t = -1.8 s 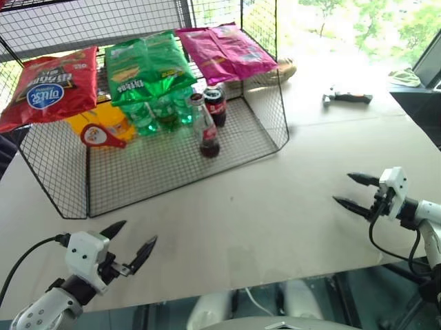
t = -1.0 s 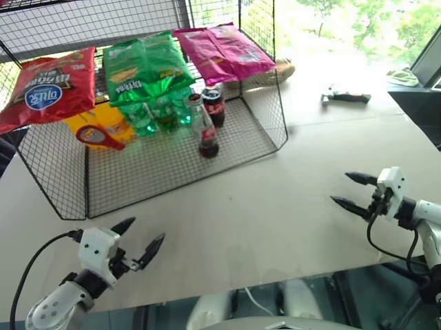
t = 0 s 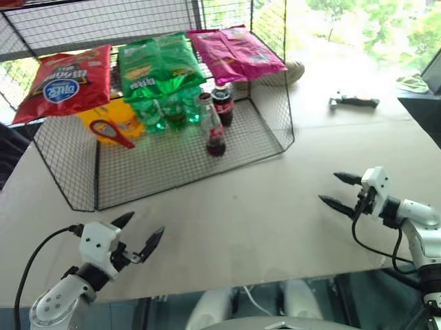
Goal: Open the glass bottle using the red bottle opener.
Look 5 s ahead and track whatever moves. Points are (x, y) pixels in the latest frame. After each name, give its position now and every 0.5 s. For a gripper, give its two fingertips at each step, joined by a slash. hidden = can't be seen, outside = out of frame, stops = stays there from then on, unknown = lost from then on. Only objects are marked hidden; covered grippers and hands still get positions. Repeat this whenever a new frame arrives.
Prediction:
red bottle opener: (110, 133) (129, 126) (125, 127) (124, 127) (125, 126) (153, 138) (189, 153) (225, 167) (227, 176) (232, 179) (256, 153)
glass cola bottle: (212, 127) (226, 124) (224, 125) (223, 125) (223, 125) (223, 125) (222, 125) stops
red bottle cap: (205, 96) (221, 94) (219, 95) (218, 95) (218, 95) (217, 95) (216, 94) (215, 94) stops
left gripper: (135, 211)/(165, 226) (125, 183)/(158, 193) (105, 146)/(141, 150) (109, 135)/(134, 136) (119, 132)/(130, 129) (151, 144)/(160, 141) (190, 159)/(196, 157) (228, 173)/(232, 172) (231, 180)/(234, 181) (228, 182)/(233, 185) (211, 159)/(226, 169)
right gripper: (333, 173)/(318, 195) (322, 163)/(307, 186) (293, 133)/(276, 162) (276, 128)/(260, 162) (262, 129)/(247, 167) (252, 145)/(240, 180) (241, 167)/(232, 197) (229, 188)/(223, 214) (229, 201)/(226, 212) (234, 204)/(232, 210) (255, 173)/(252, 178)

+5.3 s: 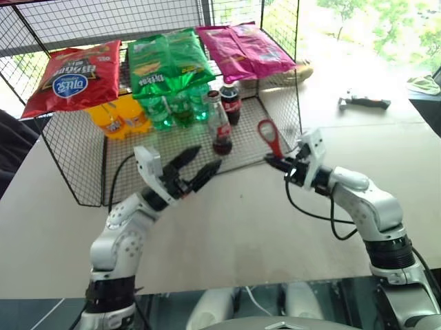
red bottle opener: (271, 138) (279, 118) (277, 119) (285, 113) (290, 108) (289, 108) (288, 109) (285, 107) (253, 123) (219, 142) (217, 141)
glass cola bottle: (219, 124) (217, 124) (216, 124) (217, 142) (218, 159) (216, 168) (216, 168) (216, 168) (215, 169) stops
red bottle cap: (213, 94) (210, 94) (208, 93) (213, 112) (214, 131) (209, 142) (208, 141) (210, 142) (207, 142) stops
left gripper: (201, 146)/(222, 159) (205, 122)/(230, 135) (209, 116)/(232, 121) (210, 133)/(233, 144) (210, 144)/(238, 163) (209, 146)/(243, 168) (208, 136)/(238, 159) (206, 144)/(232, 153) (204, 145)/(230, 152) (202, 145)/(228, 151) (200, 144)/(226, 151)
right gripper: (267, 154)/(263, 158) (275, 131)/(270, 135) (274, 131)/(269, 135) (282, 125)/(276, 128) (287, 121)/(280, 124) (285, 121)/(279, 123) (285, 122)/(278, 124) (282, 120)/(276, 122) (255, 128)/(251, 133) (227, 134)/(225, 141) (227, 130)/(224, 135)

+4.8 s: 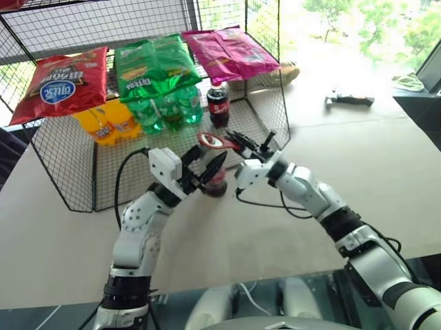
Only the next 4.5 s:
red bottle opener: (217, 142) (216, 141) (216, 140) (209, 137) (209, 135) (216, 113) (223, 111) (231, 115) (245, 138) (254, 185)
red bottle cap: (206, 142) (205, 142) (205, 142) (203, 143) (198, 184) (197, 193) stops
left gripper: (201, 144)/(227, 151) (199, 144)/(225, 151) (199, 144)/(225, 151) (202, 144)/(228, 150) (203, 144)/(228, 150) (200, 144)/(226, 152) (196, 153)/(221, 168) (192, 164)/(215, 188) (175, 182)/(202, 201) (144, 203)/(174, 217)
right gripper: (227, 132)/(224, 137) (227, 127)/(224, 133) (225, 126)/(224, 133) (214, 117)/(213, 123) (212, 113)/(211, 119) (225, 95)/(222, 103) (234, 97)/(231, 106) (240, 105)/(238, 114) (259, 129)/(253, 143) (281, 169)/(268, 194)

